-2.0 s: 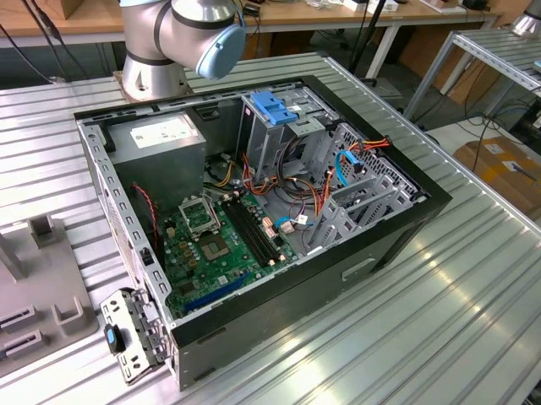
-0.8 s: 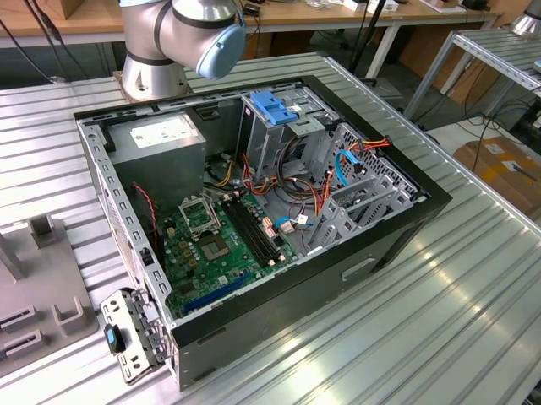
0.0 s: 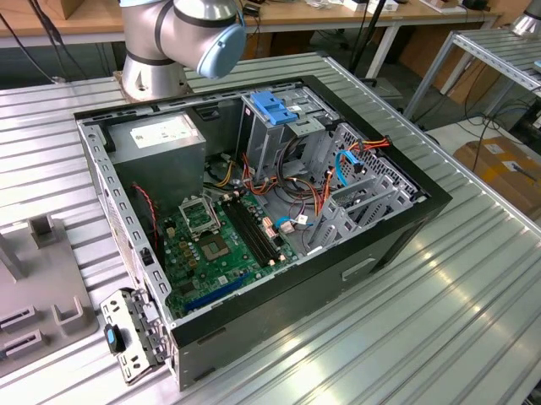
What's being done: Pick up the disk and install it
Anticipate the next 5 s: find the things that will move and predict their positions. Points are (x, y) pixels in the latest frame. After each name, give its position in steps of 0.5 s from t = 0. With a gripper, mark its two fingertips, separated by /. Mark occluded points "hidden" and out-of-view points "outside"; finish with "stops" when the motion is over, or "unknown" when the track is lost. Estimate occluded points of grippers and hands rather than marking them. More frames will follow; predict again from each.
hard disk in blue caddy: hidden hidden hidden hidden (3, 133) (5, 121) (8, 105) (11, 93) (13, 85) (15, 81) (18, 77)

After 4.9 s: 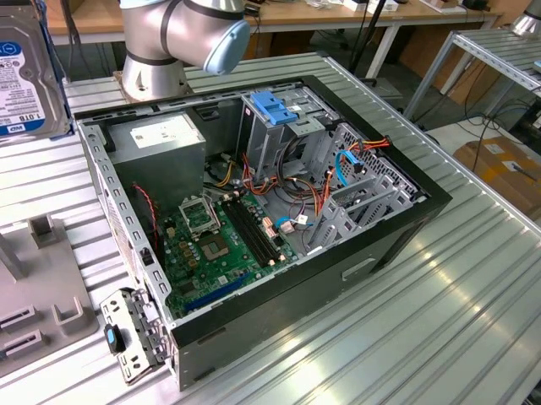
hard disk in blue caddy: (17, 78) (21, 76) (26, 75) (30, 74) (37, 73) (47, 73) (56, 72) (64, 71) (74, 70) (83, 69) (91, 68)
gripper: outside outside outside (2, 24)/(7, 38) (12, 23)/(18, 37) (23, 23)/(29, 36) (35, 22)/(42, 35) (47, 21)/(54, 34) (59, 21)/(66, 33) (74, 20)/(81, 32) (82, 19)/(90, 31)

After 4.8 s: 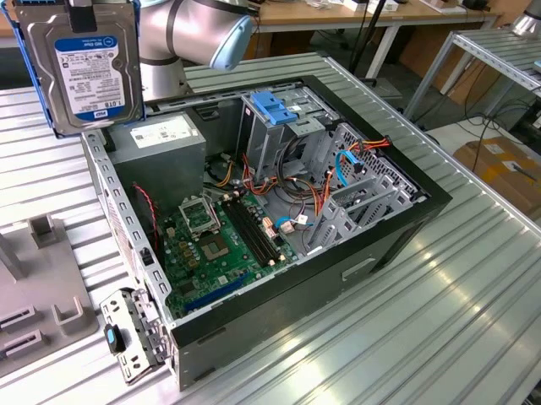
hard disk in blue caddy: (89, 68) (94, 68) (100, 67) (106, 67) (111, 66) (114, 66) (116, 65) (118, 65) (121, 64) (125, 64) (128, 63)
gripper: (79, 19)/(86, 32) (88, 19)/(96, 31) (100, 18)/(108, 30) (106, 18)/(114, 30) (106, 18)/(114, 30) (106, 18)/(114, 30) (109, 18)/(117, 29) (112, 17)/(120, 29) (116, 17)/(124, 29) (120, 17)/(129, 29) (122, 17)/(131, 28)

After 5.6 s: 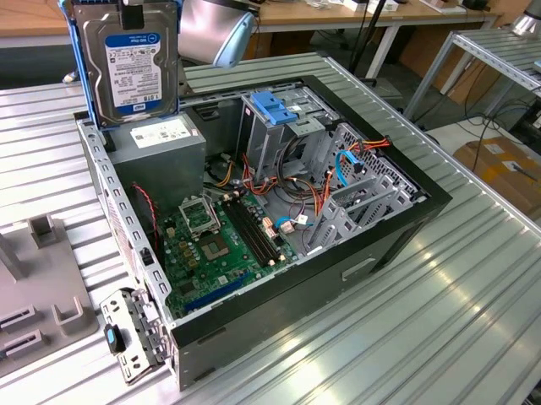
hard disk in blue caddy: (130, 63) (131, 63) (132, 63) (133, 62) (135, 62) (138, 62) (139, 62) (141, 61) (147, 61) (155, 60) (164, 59)
gripper: (126, 17)/(134, 28) (127, 17)/(136, 28) (128, 17)/(136, 28) (129, 16)/(138, 28) (130, 16)/(139, 28) (134, 16)/(142, 28) (135, 16)/(144, 28) (136, 16)/(145, 27) (143, 16)/(152, 27) (156, 15)/(165, 26) (164, 14)/(173, 25)

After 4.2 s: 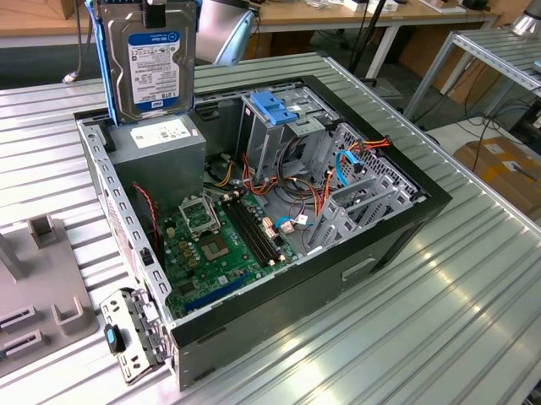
hard disk in blue caddy: (150, 61) (159, 60) (168, 59) (177, 58) (186, 57) (194, 57) (202, 56) (209, 55) (216, 55) (222, 54) (230, 53)
gripper: (149, 15)/(158, 27) (159, 15)/(168, 26) (168, 14)/(177, 25) (178, 14)/(187, 24) (187, 13)/(197, 24) (195, 13)/(204, 23) (204, 12)/(214, 23) (211, 12)/(221, 22) (219, 12)/(229, 22) (226, 11)/(236, 21) (234, 11)/(245, 20)

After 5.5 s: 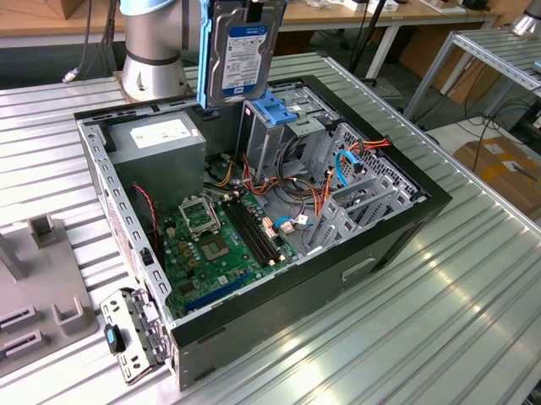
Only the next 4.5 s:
hard disk in blue caddy: (238, 52) (244, 51) (251, 51) (256, 50) (261, 50) (265, 49) (270, 49) (274, 48) (281, 48) (289, 47)
gripper: (243, 10)/(254, 20) (249, 10)/(259, 20) (255, 10)/(265, 19) (262, 10)/(273, 19) (267, 9)/(277, 18) (267, 9)/(278, 18) (268, 9)/(279, 18) (276, 9)/(287, 18) (286, 8)/(297, 17) (295, 8)/(306, 17)

